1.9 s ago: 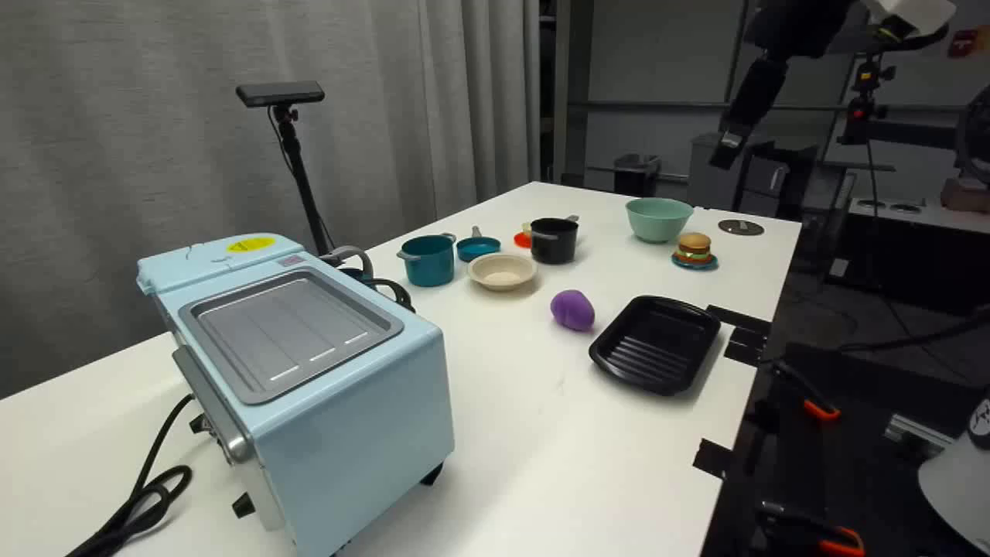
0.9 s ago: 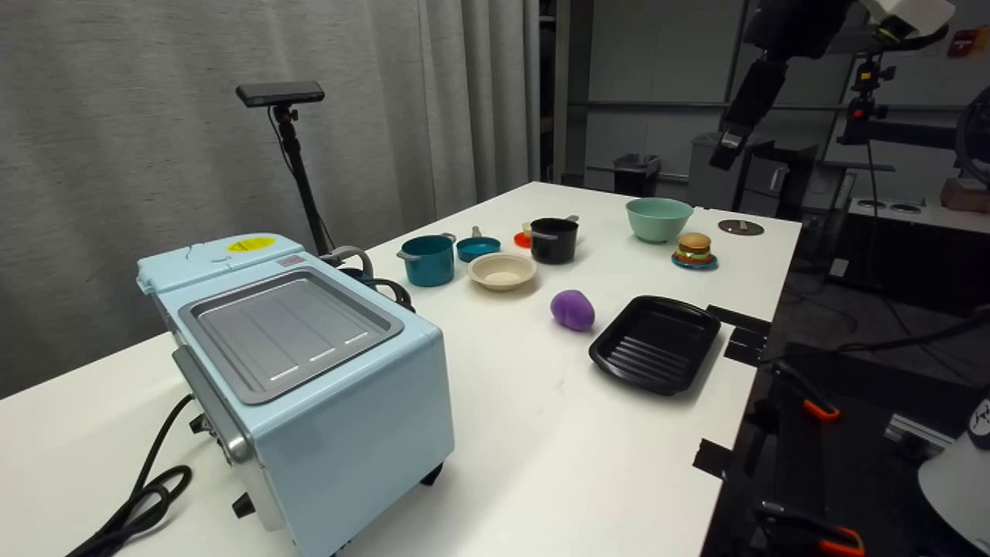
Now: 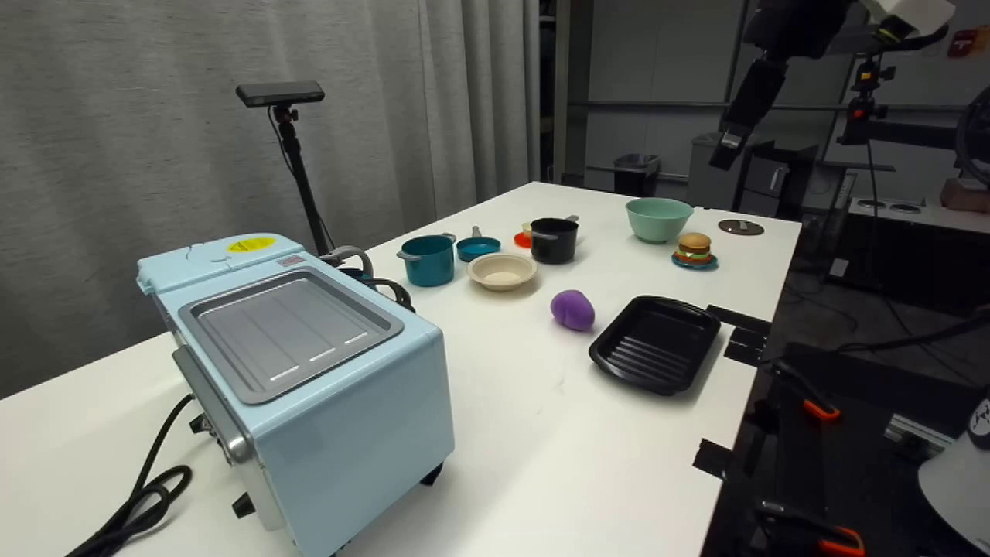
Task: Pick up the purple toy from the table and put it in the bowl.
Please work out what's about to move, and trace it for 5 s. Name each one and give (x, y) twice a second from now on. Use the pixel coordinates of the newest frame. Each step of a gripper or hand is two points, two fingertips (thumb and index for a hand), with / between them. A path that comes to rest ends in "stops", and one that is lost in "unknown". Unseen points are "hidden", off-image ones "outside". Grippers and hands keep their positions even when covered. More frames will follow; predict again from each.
operator's hand: outside outside outside outside outside outside outside outside (956, 193)/(931, 209) (952, 224)/(925, 238) (970, 237)/(948, 252)
gripper: (729, 151)/(718, 165) (729, 154)/(718, 168) (732, 159)/(723, 174) (707, 164)/(695, 175) (634, 151)/(612, 159) (572, 165)/(544, 171) (559, 170)/(530, 176) (541, 199)/(513, 208) (515, 233)/(487, 245) (504, 264)/(476, 277) (510, 282)/(483, 297)

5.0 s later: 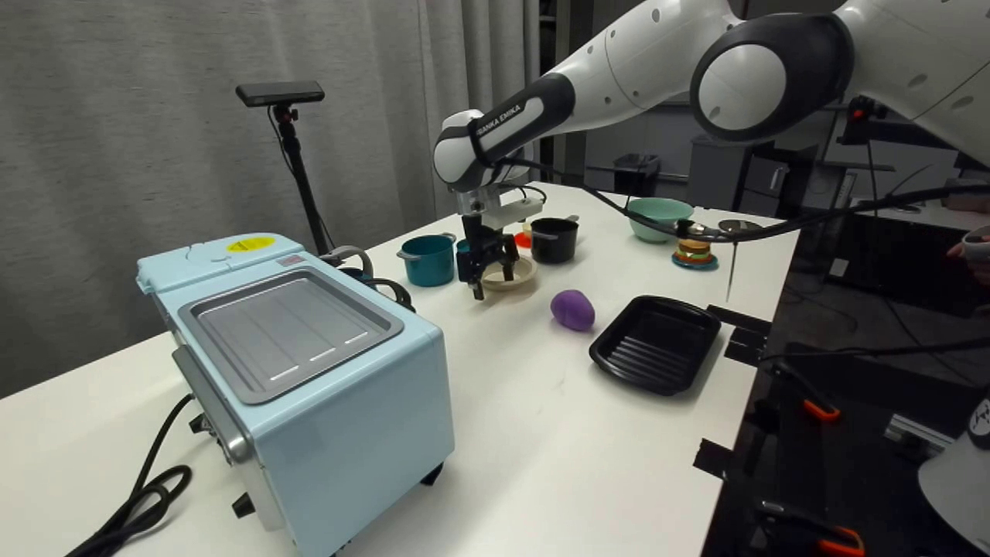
purple plush toy: (572, 311) (572, 311) (572, 311) (576, 312) (577, 313) (577, 313) (577, 313) (578, 314) (577, 313) (578, 268) (541, 255)
beige shallow bowl: (501, 271) (508, 277) (514, 280) (522, 292) stops
gripper: (510, 282)/(483, 297) (515, 291)/(487, 307) (520, 296)/(494, 311) (531, 307)/(509, 323) (537, 302)/(520, 323) (548, 274)/(534, 297) (582, 277)/(571, 301) (586, 293)/(577, 320) (578, 304)/(573, 318) (580, 265)/(577, 271) (545, 253)/(541, 259)

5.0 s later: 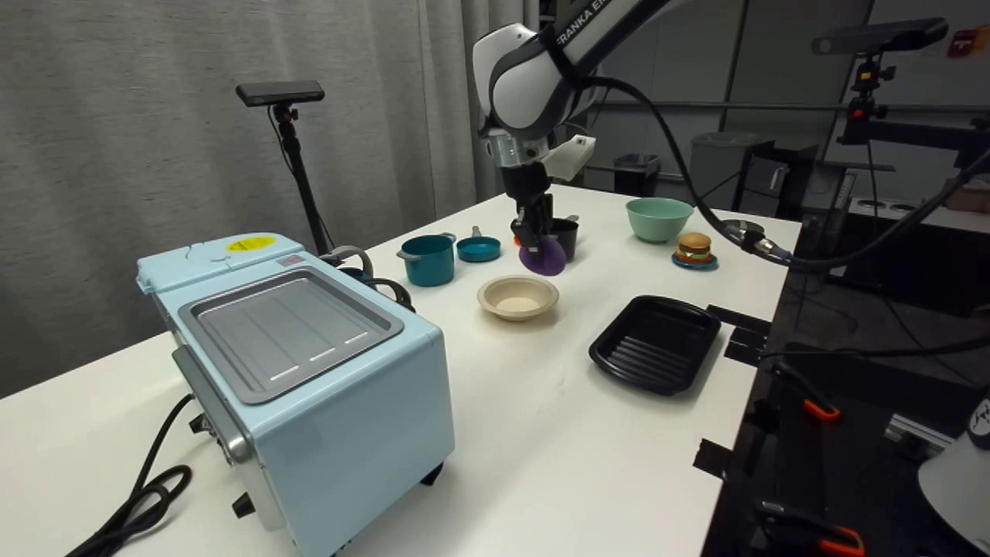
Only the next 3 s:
purple plush toy: (541, 255) (524, 274) (507, 293) stops
gripper: (545, 253)/(541, 259) (522, 271)/(518, 278) (510, 294)/(504, 302) (523, 269)/(505, 288) (527, 256)/(506, 277) stops

